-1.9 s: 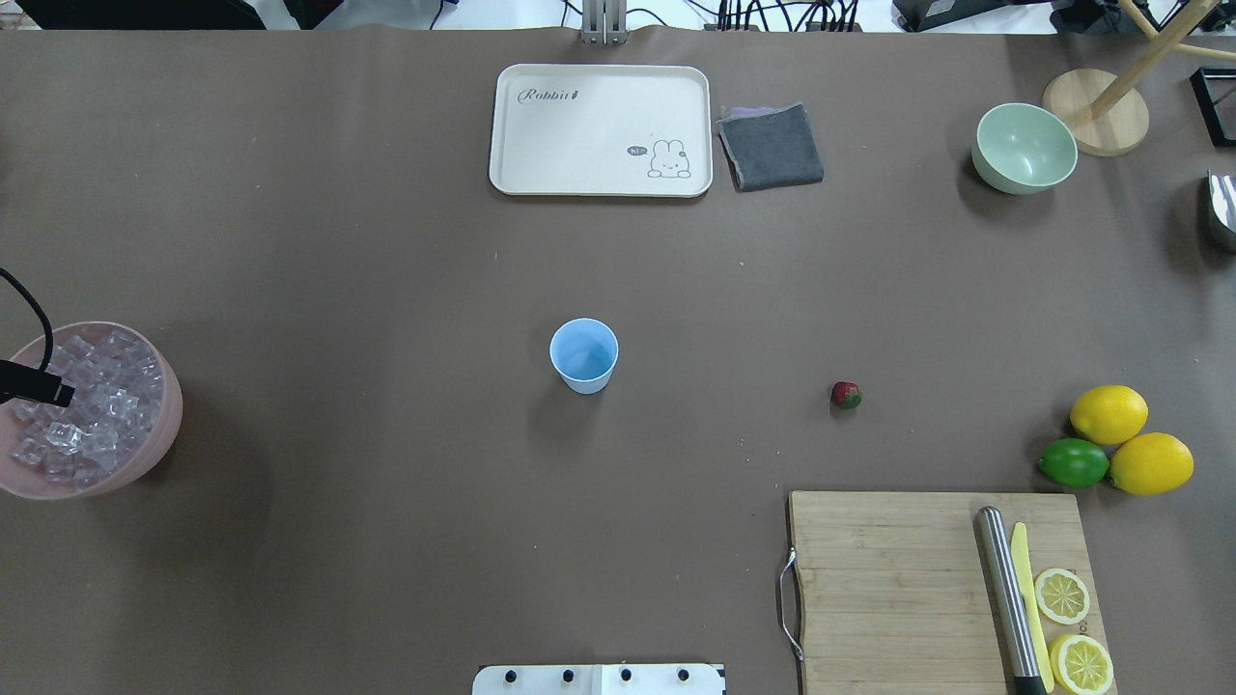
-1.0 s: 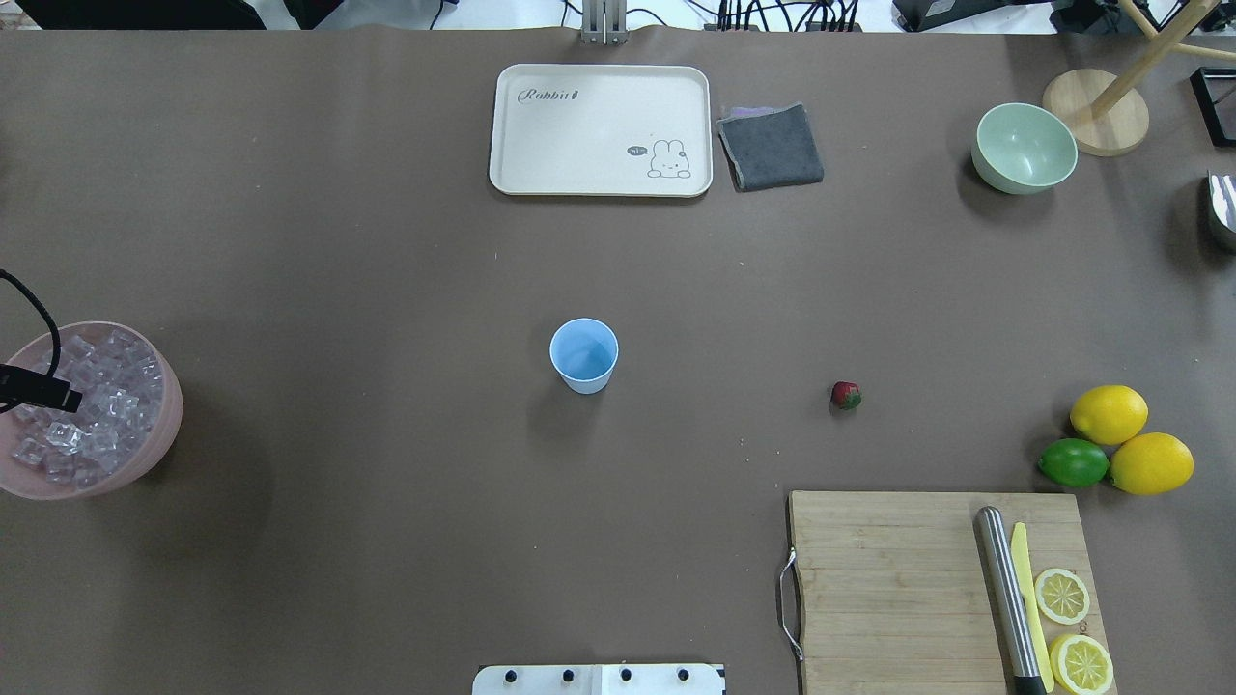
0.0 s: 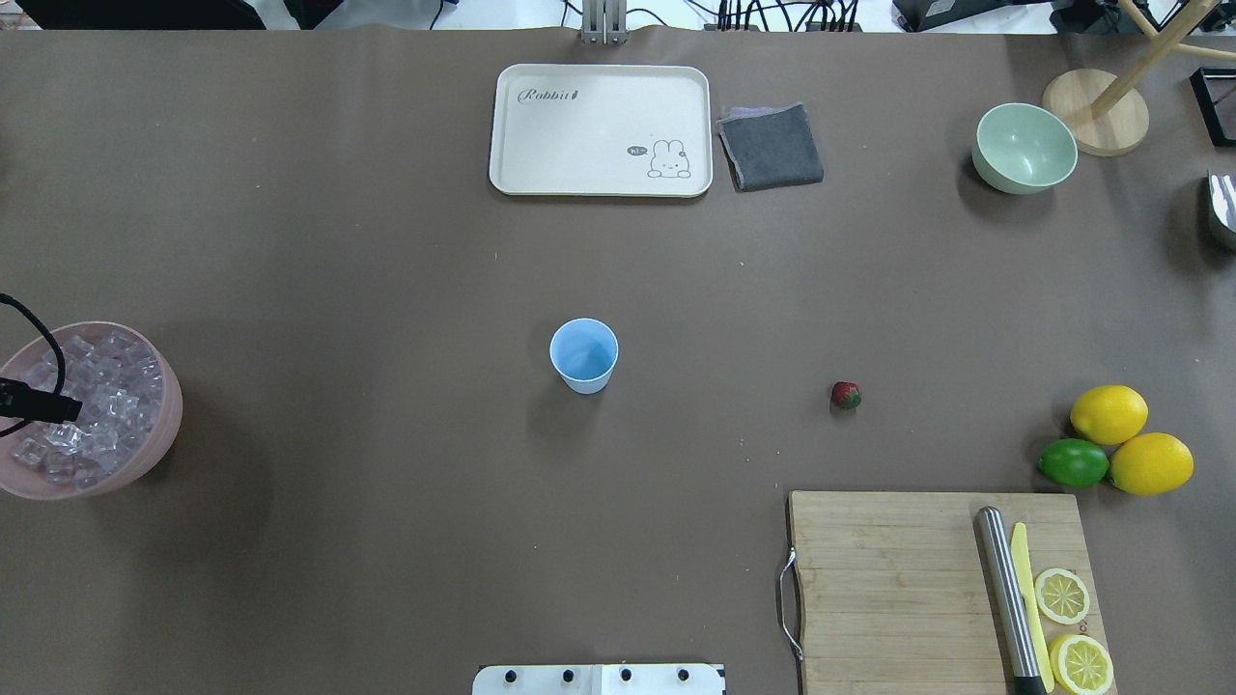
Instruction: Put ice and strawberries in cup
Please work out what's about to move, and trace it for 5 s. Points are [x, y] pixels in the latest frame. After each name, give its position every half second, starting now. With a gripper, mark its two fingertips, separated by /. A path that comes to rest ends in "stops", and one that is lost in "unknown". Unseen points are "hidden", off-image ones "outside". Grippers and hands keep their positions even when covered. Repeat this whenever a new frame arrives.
clear ice cube: [62, 436] [62, 436] [62, 436] [62, 436] [62, 438] [61, 441] [58, 434] [55, 414] [127, 370] [313, 338] [486, 340]
robot's left gripper: [3, 393]/[77, 415] [21, 407]/[84, 427] [35, 419]/[80, 434] [31, 424]/[76, 438] [37, 430]/[75, 441] [41, 435]/[69, 443] [50, 433]/[71, 439] [33, 402]/[53, 408] [100, 359]/[123, 362] [324, 348]/[350, 347] [484, 348]/[509, 346]

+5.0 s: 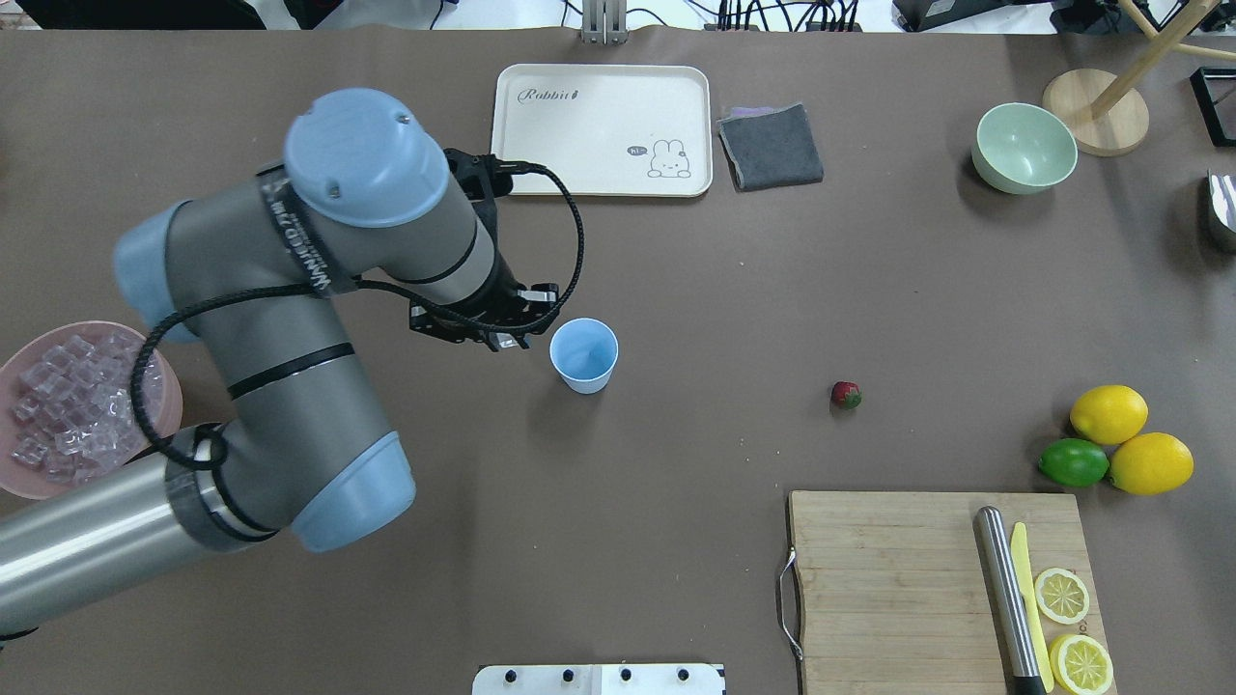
clear ice cube: [502, 340] [565, 342] [579, 362] stops
robot's left gripper: [493, 345]/[518, 343] [554, 341]/[576, 338] [553, 362]/[601, 358] [430, 315]/[509, 318] [233, 275]/[313, 291] [49, 334]/[132, 333] [12, 383]/[86, 371] [57, 399]/[124, 386] [64, 419]/[122, 408] [74, 428]/[124, 419] [75, 435]/[116, 428]

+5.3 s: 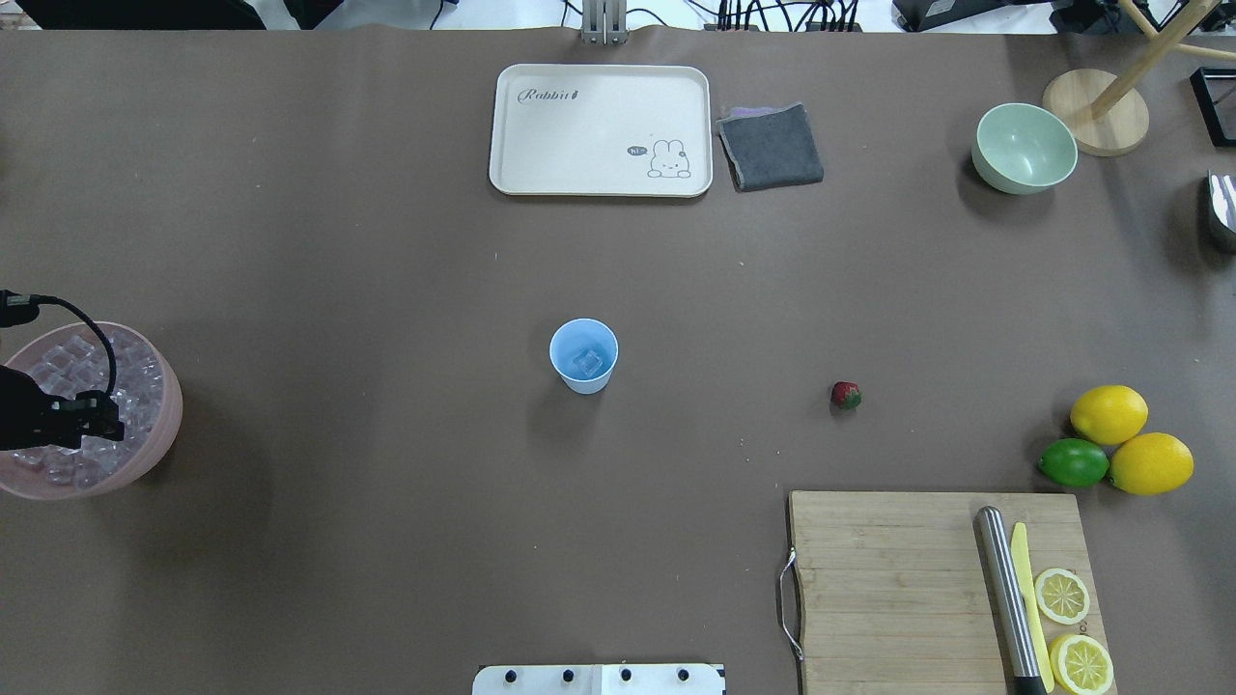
clear ice cube: [100, 434] [100, 434] [102, 433] [122, 418] [226, 374] [481, 336] [570, 330] [579, 351] [585, 365] stops
robot's left gripper: [78, 438]/[118, 431] [88, 440]/[117, 435] [99, 439]/[118, 435] [129, 411]/[148, 407] [311, 343]/[331, 339] [495, 338]/[514, 334] [569, 337]/[588, 335] [546, 352]/[612, 344] [395, 300]/[474, 304] [233, 289]/[309, 316] [61, 280]/[149, 288]

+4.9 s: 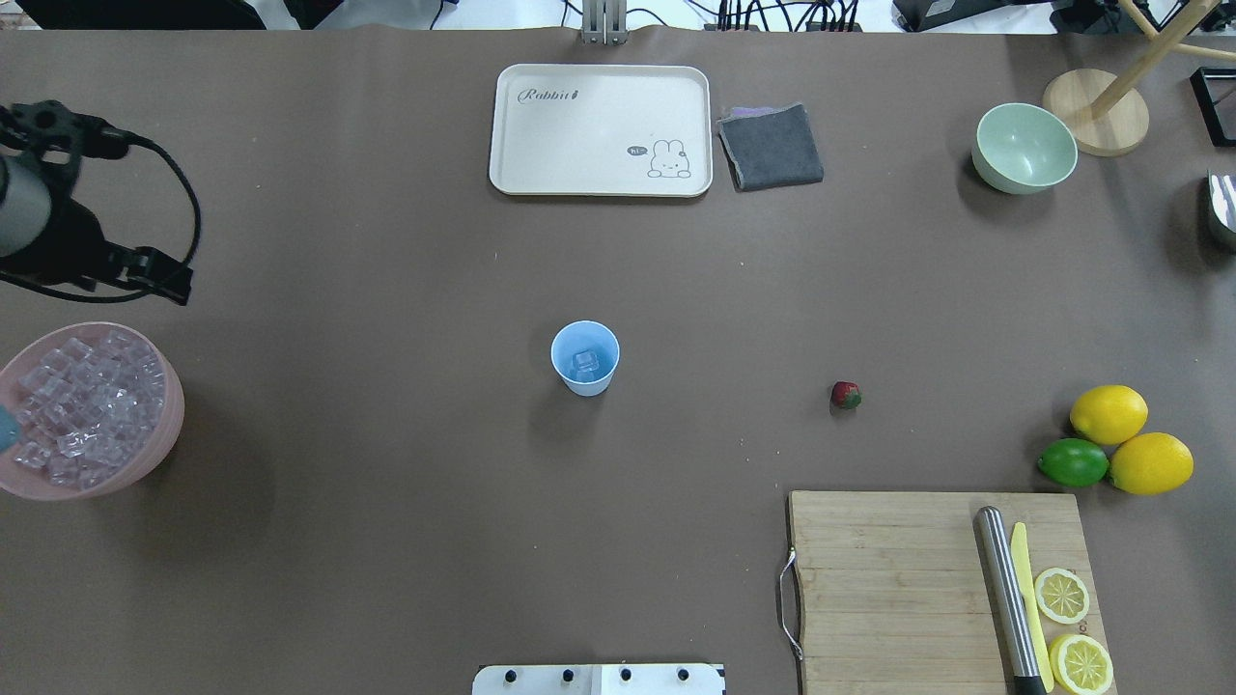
robot's left gripper: [95, 282]/[181, 296] [2, 305]/[86, 273] outside/[54, 287] [14, 370]/[78, 318] outside/[49, 351] outside/[58, 355] [14, 406]/[64, 366] [22, 411]/[67, 375] [29, 413]/[70, 381] [32, 412]/[68, 385] [44, 405]/[61, 391]

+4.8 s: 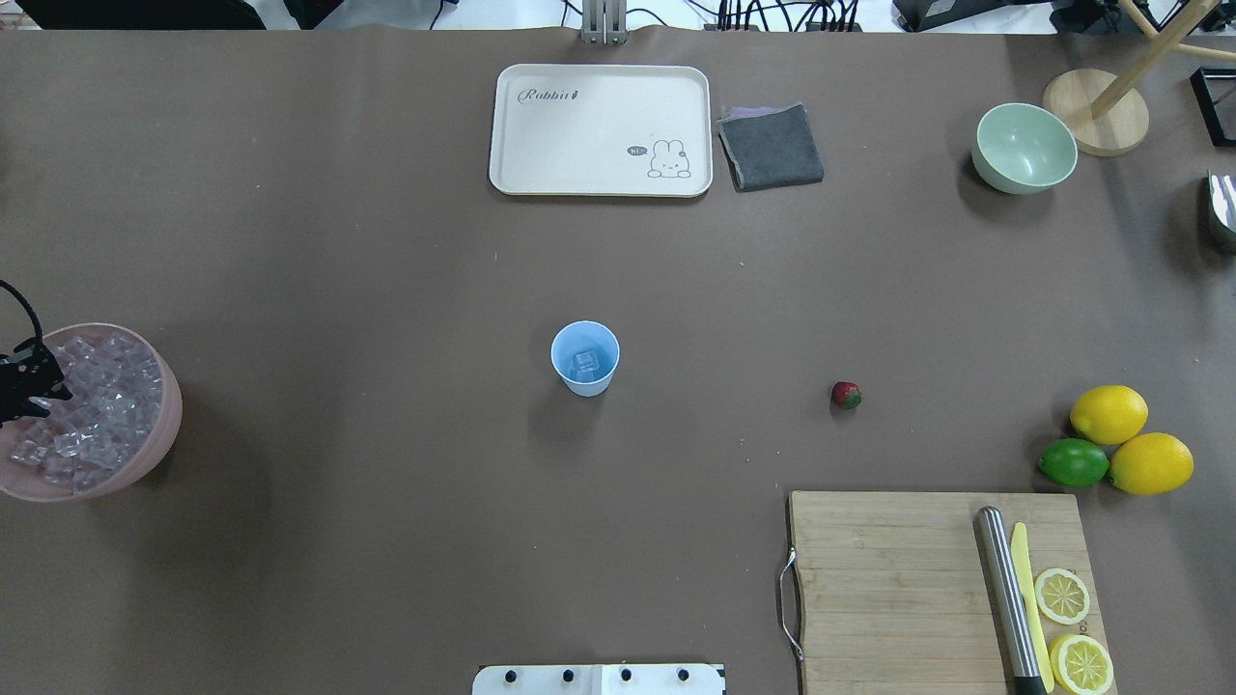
clear ice cube: [52, 405] [55, 398] [90, 367] [293, 346] [472, 331] [537, 346] [586, 356] stops
robot's left gripper: [38, 409]/[65, 388] [41, 400]/[59, 387] [81, 365]/[100, 351] [310, 335]/[329, 324] [481, 332]/[501, 324] [568, 344]/[588, 338] [571, 357]/[598, 350] [515, 340]/[593, 324] [372, 284]/[455, 288] [229, 249]/[314, 267] [99, 239]/[181, 265]
robot's right gripper: outside outside outside outside outside outside outside outside [1230, 287]/outside [1018, 270]/[1094, 273] [853, 334]/[928, 332]

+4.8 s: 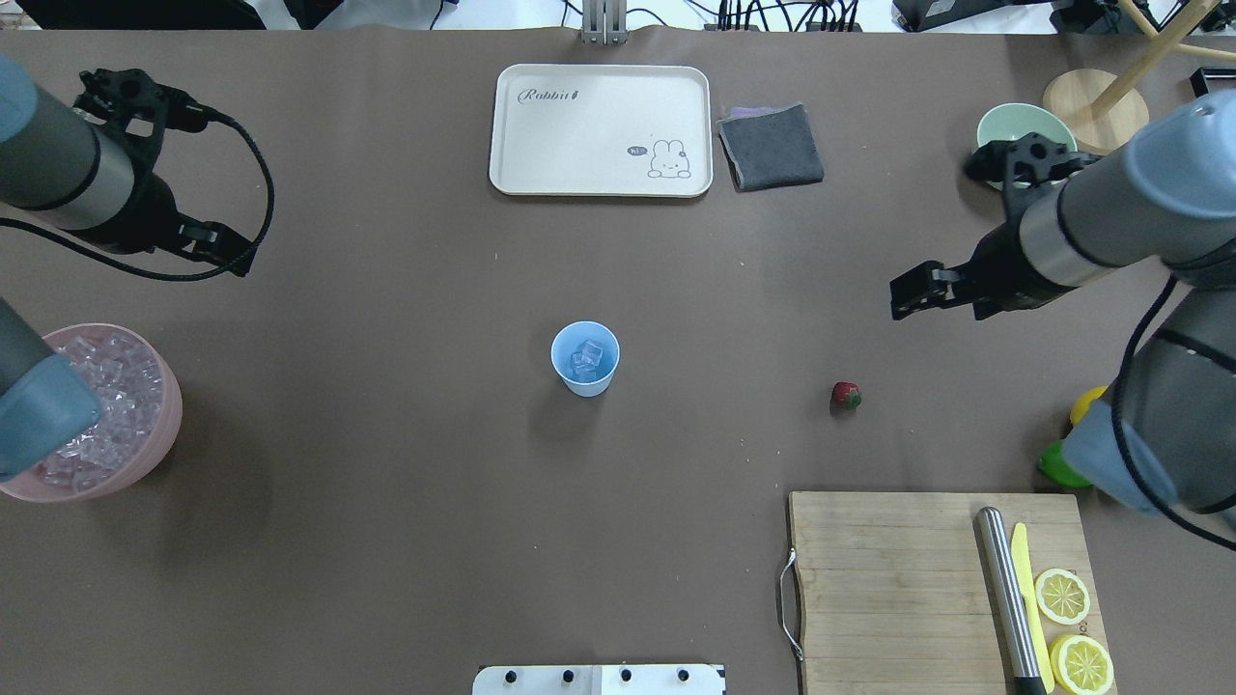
red strawberry: [846, 396] [846, 396] [846, 396] [846, 396] [838, 393] [797, 377] [756, 362] [710, 350] [640, 354] [587, 359] [580, 364]
robot's left gripper: [156, 242]/[240, 265] [39, 242]/[119, 268] [15, 237]/[96, 262] [16, 233]/[97, 258] [16, 235]/[97, 259] [15, 235]/[97, 260] [14, 240]/[95, 264] [12, 239]/[92, 263] [15, 239]/[95, 262] [11, 242]/[92, 265] [6, 245]/[87, 268]
robot's right gripper: [907, 303]/[983, 304] [833, 357]/[904, 353] [832, 381]/[895, 375] [831, 391]/[890, 382] [824, 389]/[873, 381] [838, 379]/[861, 376] [787, 345]/[812, 343] [662, 322]/[689, 322] [596, 329]/[625, 330] [579, 332]/[606, 333] [569, 329]/[596, 330]

